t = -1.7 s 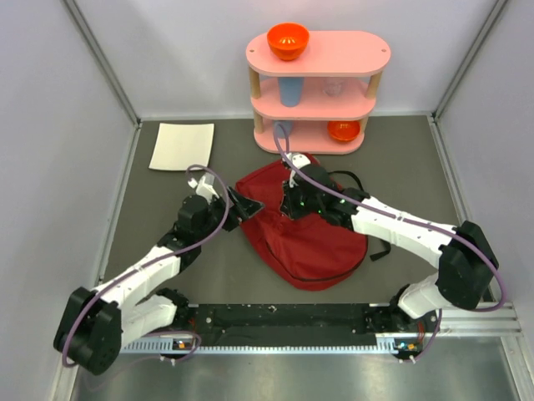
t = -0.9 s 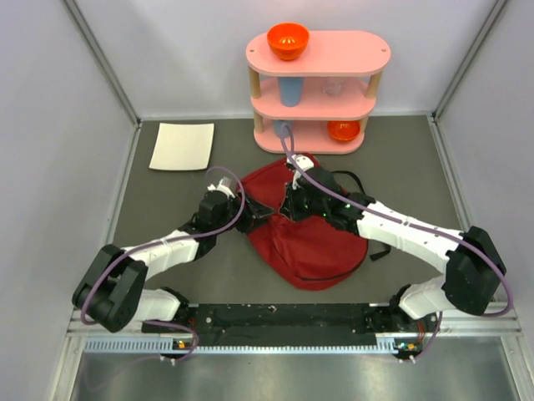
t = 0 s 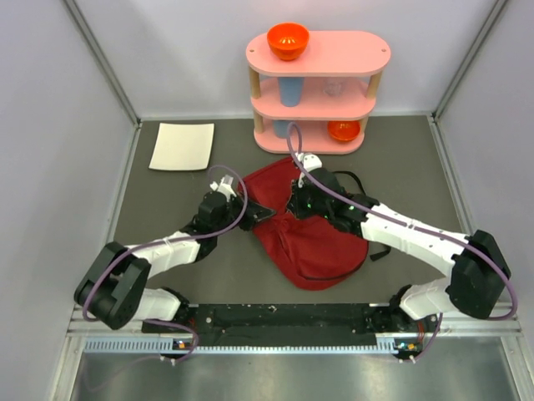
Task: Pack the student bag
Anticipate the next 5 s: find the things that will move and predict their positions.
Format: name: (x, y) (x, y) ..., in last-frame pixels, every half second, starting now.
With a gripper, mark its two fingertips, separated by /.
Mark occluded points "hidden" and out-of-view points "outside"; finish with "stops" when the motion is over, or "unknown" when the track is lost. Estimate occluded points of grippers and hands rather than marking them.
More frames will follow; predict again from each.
robot's left gripper: (274, 212)/(274, 212) (267, 214)/(270, 211) (272, 219)/(281, 210) (279, 224)/(282, 221) (280, 222)/(280, 222) (269, 230)/(269, 230) (261, 231)/(261, 231) (254, 232)/(259, 230) (269, 227)/(282, 217) (279, 223)/(287, 218) (268, 219)/(268, 219)
robot's right gripper: (289, 204)/(289, 204) (288, 206)/(288, 206) (283, 207)/(283, 207) (286, 207)/(286, 207) (293, 206)/(293, 206) (303, 201)/(303, 201) (319, 190)/(319, 190) (328, 186)/(328, 186) (323, 188)/(323, 188) stops

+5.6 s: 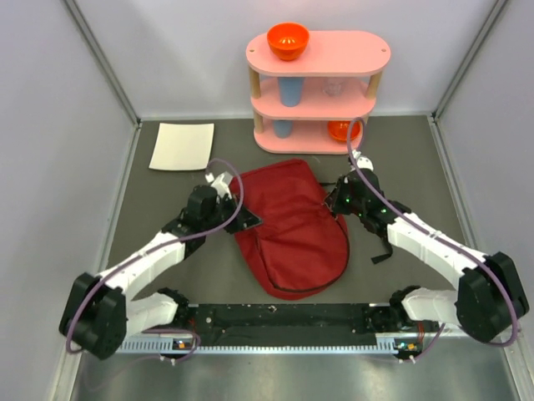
robot's left gripper: (260, 220)/(260, 220) (258, 213)/(265, 211) (233, 219)/(253, 216) (265, 212)/(268, 211) (272, 199)/(272, 199) (253, 201)/(253, 201) (258, 202)/(258, 202) (258, 202)/(258, 202) (258, 202)/(258, 202) (257, 203)/(257, 203) (243, 207)/(255, 205)
robot's right gripper: (327, 199)/(327, 199) (328, 207)/(343, 210) (334, 206)/(355, 213) (315, 206)/(315, 206) (331, 199)/(331, 200) (341, 198)/(350, 203) (329, 192)/(337, 199) (314, 198)/(318, 202) (323, 202)/(323, 202) (334, 205)/(338, 207) (328, 203)/(343, 213)

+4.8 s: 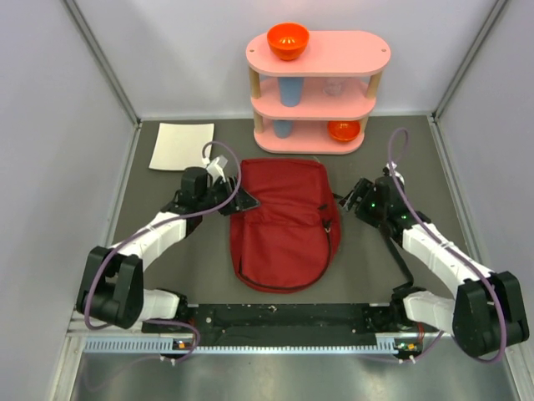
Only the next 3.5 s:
red backpack: (284, 224) (283, 224) (283, 225) (286, 216) stops
robot's left gripper: (251, 206)/(259, 203) (237, 222)/(252, 220) (246, 238)/(255, 236) (260, 206)/(268, 203) (224, 205)/(245, 201) (197, 209)/(223, 204) (191, 208)/(215, 200) (180, 205)/(205, 195)
robot's right gripper: (340, 203)/(357, 213) (316, 221)/(331, 230) (319, 227)/(321, 228) (323, 205)/(329, 209) (334, 199)/(350, 206) (349, 194)/(376, 199) (348, 196)/(376, 198) (355, 190)/(383, 195)

